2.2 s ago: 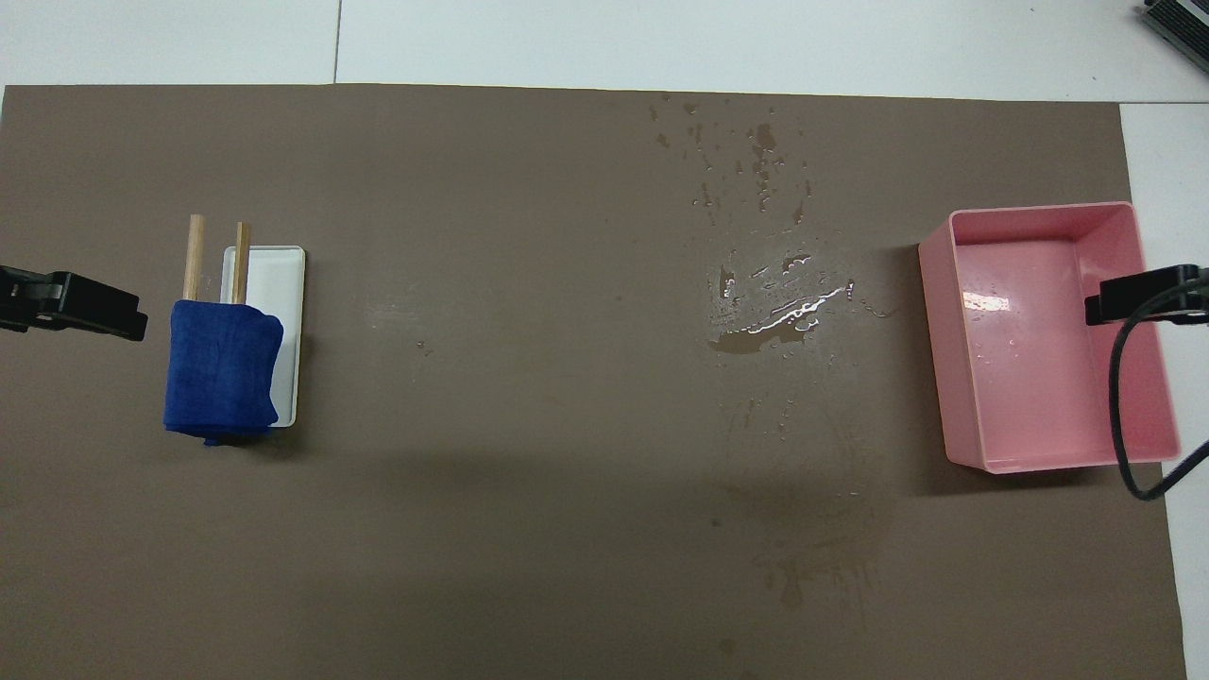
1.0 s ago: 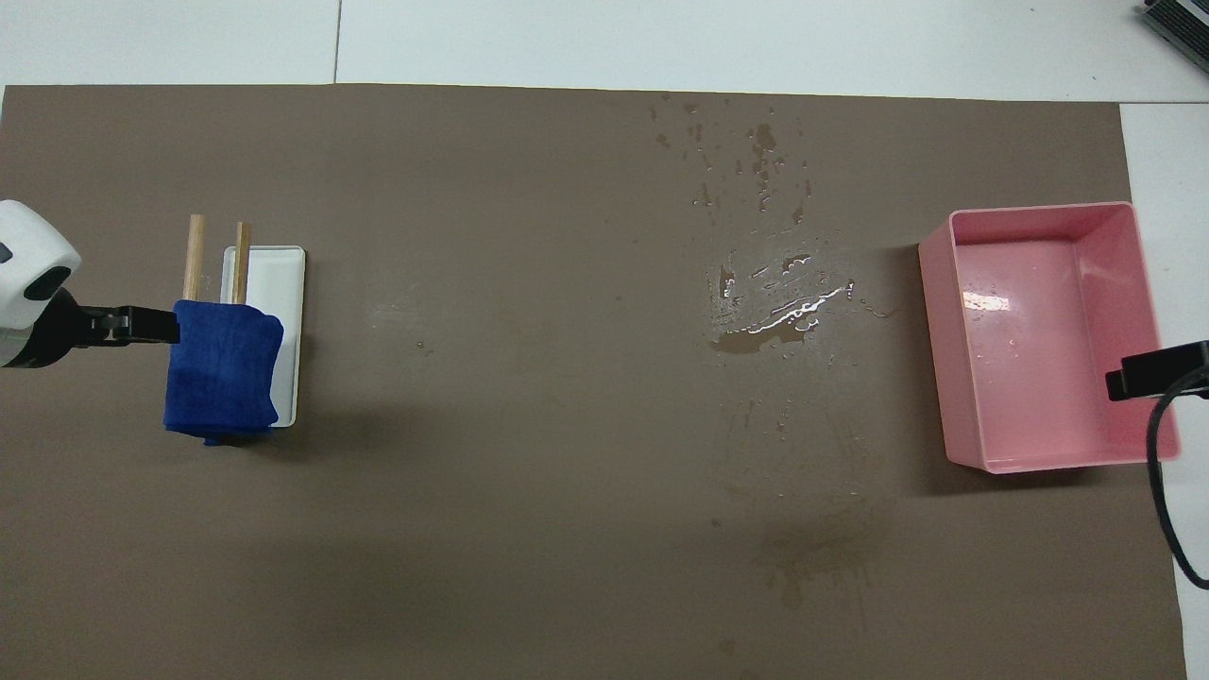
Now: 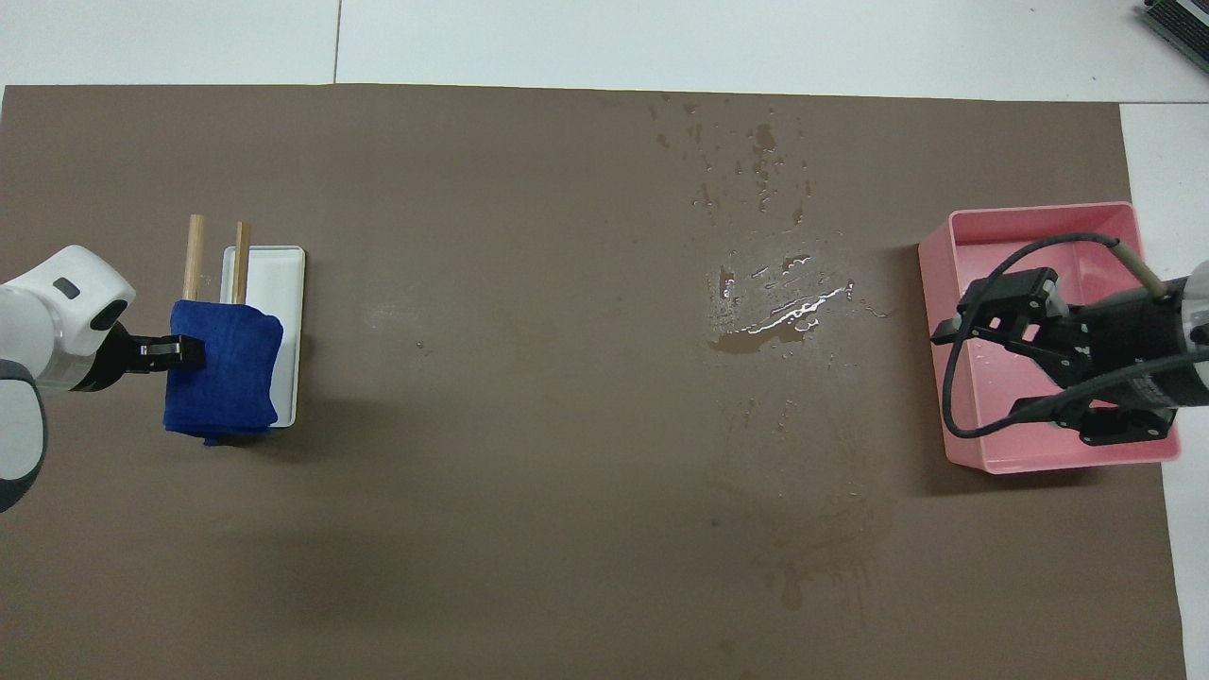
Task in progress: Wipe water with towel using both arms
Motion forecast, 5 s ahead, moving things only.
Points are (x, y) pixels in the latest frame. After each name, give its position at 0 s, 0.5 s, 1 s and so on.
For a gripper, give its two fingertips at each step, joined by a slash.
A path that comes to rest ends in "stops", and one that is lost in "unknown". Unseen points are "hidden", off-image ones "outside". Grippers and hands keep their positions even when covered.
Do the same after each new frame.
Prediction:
blue towel: (223, 370) (223, 370) (223, 370) (223, 369) (223, 368) (223, 368) (223, 368) (221, 366) (220, 353) (277, 315) (460, 300)
robot's left gripper: (191, 358)/(137, 364) (184, 359)/(165, 361) (184, 359)/(165, 361) (184, 358)/(165, 359) (184, 357)/(165, 359) (173, 344)/(147, 347) (178, 350)/(152, 353) (168, 353)/(165, 353) (183, 331)/(180, 332) (239, 262)/(238, 265) (421, 255)/(421, 259)
robot's right gripper: (1017, 410)/(943, 341) (918, 397)/(871, 309) (872, 358)/(846, 265) (853, 364)/(824, 271) (808, 391)/(774, 301) (793, 389)/(760, 302) (792, 390)/(760, 302) (792, 388)/(760, 300) (791, 387)/(759, 300) (726, 379)/(710, 287) (687, 376)/(678, 284)

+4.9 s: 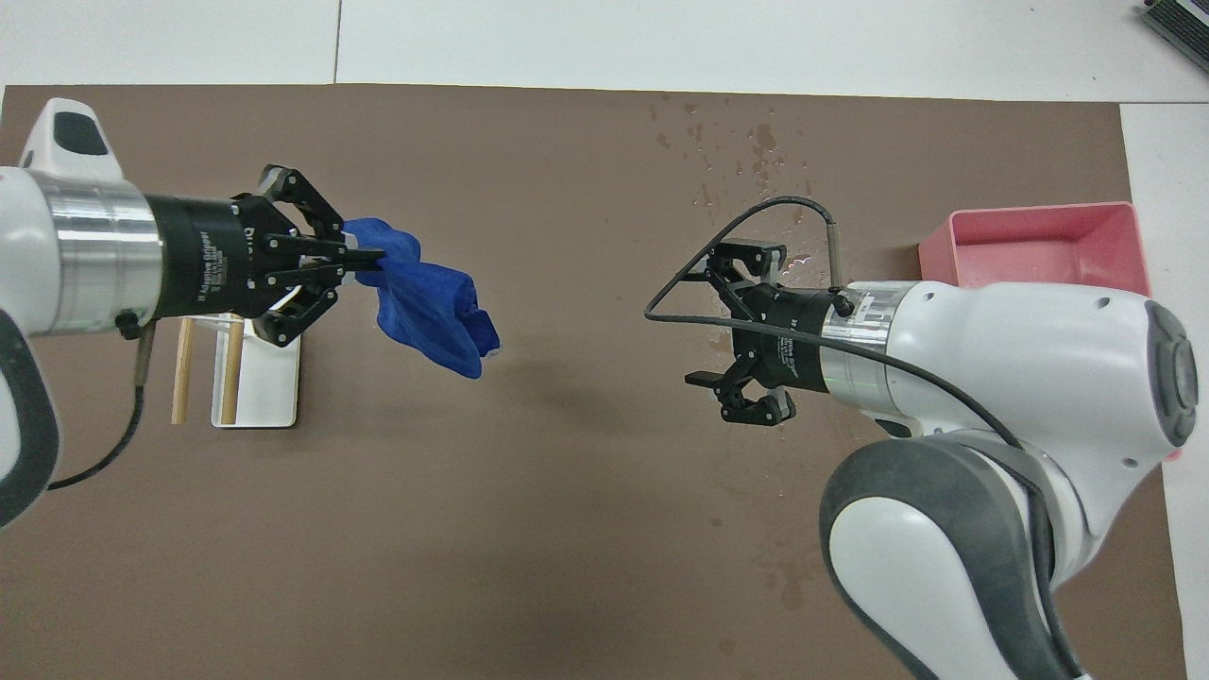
blue towel: (423, 298) (547, 305) (565, 316) (610, 355) (607, 329) (616, 344) (613, 336) (616, 340) (638, 365) (681, 381) (751, 424)
robot's left gripper: (370, 254)/(370, 258) (510, 272)/(510, 276) (537, 299)/(537, 303) (580, 328)/(580, 332) (576, 300)/(576, 304) (592, 312)/(592, 316) (594, 314)/(594, 318) (596, 319)/(596, 323) (560, 263)/(553, 338) (402, 254)/(350, 325) (289, 325)/(192, 338)
robot's right gripper: (693, 374)/(684, 281) (619, 402)/(615, 308) (617, 393)/(616, 298) (651, 369)/(642, 277) (648, 370)/(643, 278) (635, 380)/(628, 287) (630, 358)/(626, 302) (629, 351)/(625, 337) (641, 363)/(636, 351) (701, 381)/(694, 371) (779, 426)/(769, 422)

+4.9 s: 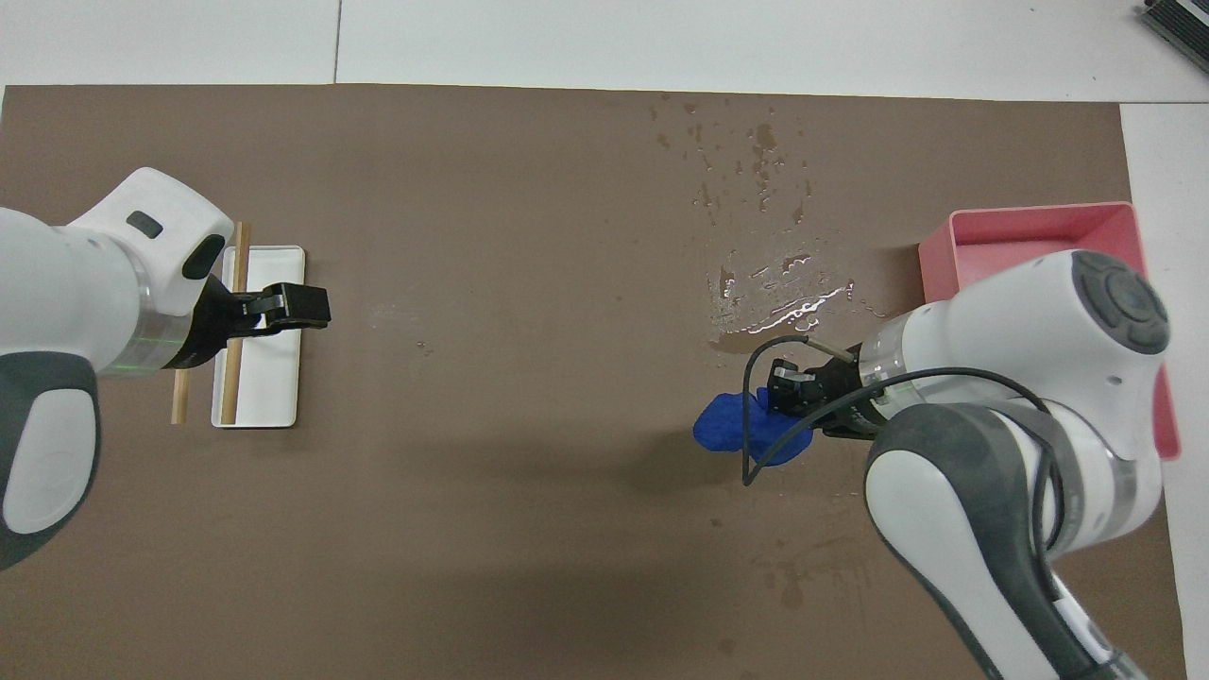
blue towel: (752, 425) (746, 418) (754, 362) (733, 324) (720, 317) (728, 315) (808, 317) (850, 308) (867, 304) (881, 299) (941, 310)
robot's left gripper: (313, 316)/(221, 337) (193, 340)/(88, 335) (183, 319)/(80, 313) (168, 323)/(63, 320) (161, 342)/(54, 339) stops
robot's right gripper: (780, 416)/(770, 411) (770, 392)/(761, 389) (767, 325)/(759, 322) (727, 278)/(718, 275) (698, 286)/(690, 283) (731, 288)/(723, 287) (791, 293)/(782, 295) (842, 285)/(833, 290) (858, 288)/(849, 293) (904, 277)/(893, 281) (1055, 288)/(1042, 293)

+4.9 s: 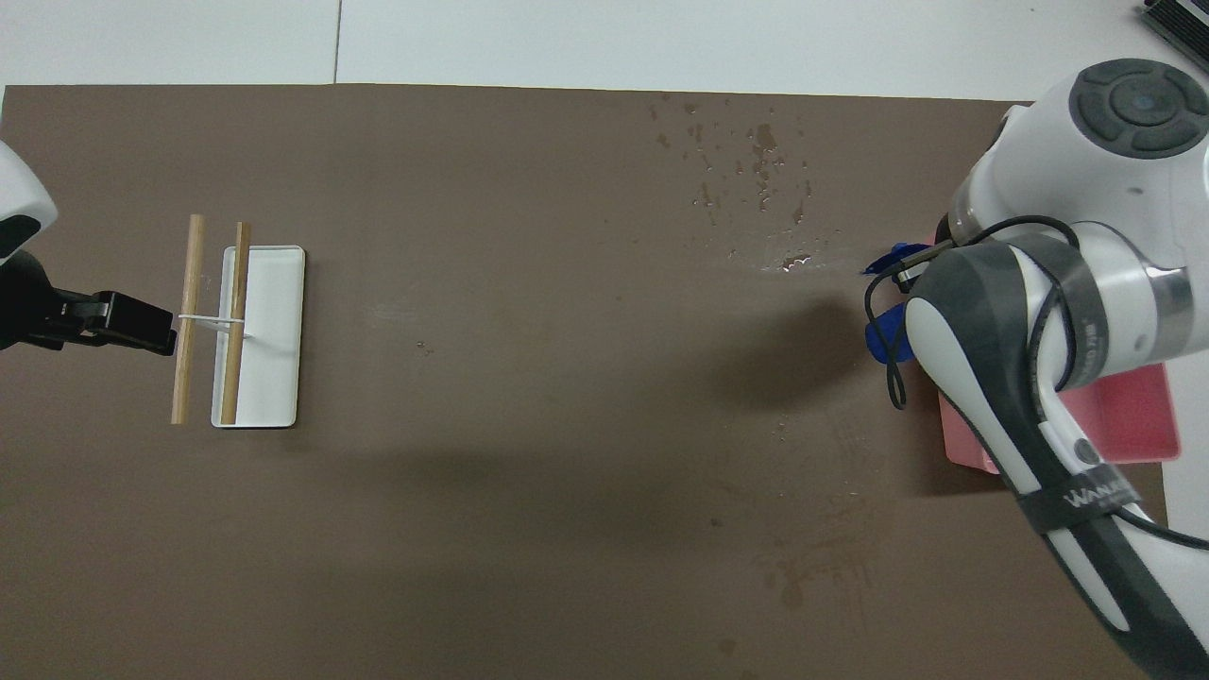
blue towel: (905, 306) (1029, 318) (1069, 344) (1061, 371) (1072, 385) (1067, 400) (1031, 404) stops
robot's right gripper: (982, 283)/(970, 288) (1155, 299)/(1143, 305) (1096, 328)/(1085, 334) (1091, 352)/(1080, 358) (1096, 354)/(1085, 360) (1114, 385)/(1104, 390) (1136, 373)/(1091, 397) (1164, 340)/(1092, 380) (1163, 306)/(1077, 343) (1199, 293)/(1098, 327) (1176, 327)/(1069, 341)

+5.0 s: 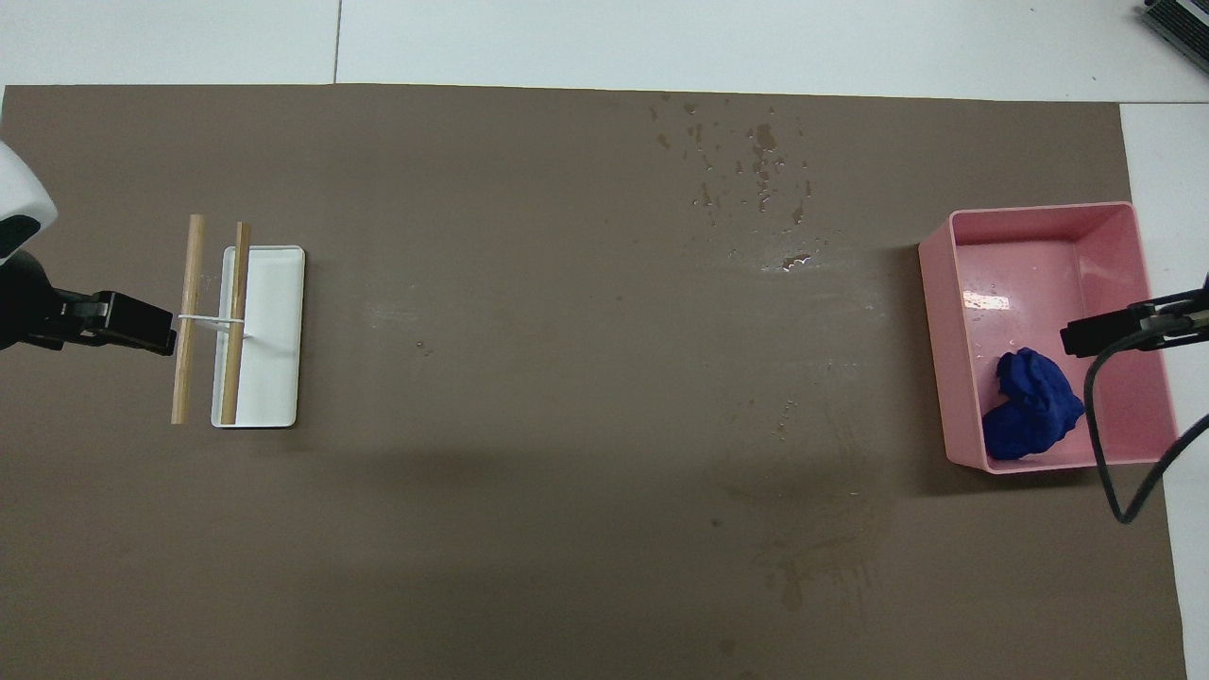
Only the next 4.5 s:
robot's right gripper: (1176, 326)/(1070, 341) (1132, 329)/(1028, 338) (1090, 338)/(993, 348) (1095, 338)/(998, 348) (1087, 317)/(991, 328) (1088, 320)/(990, 316) (1084, 320)/(986, 317) (1098, 325)/(1000, 319) (1122, 327)/(1024, 318) (1133, 328)/(1036, 317)

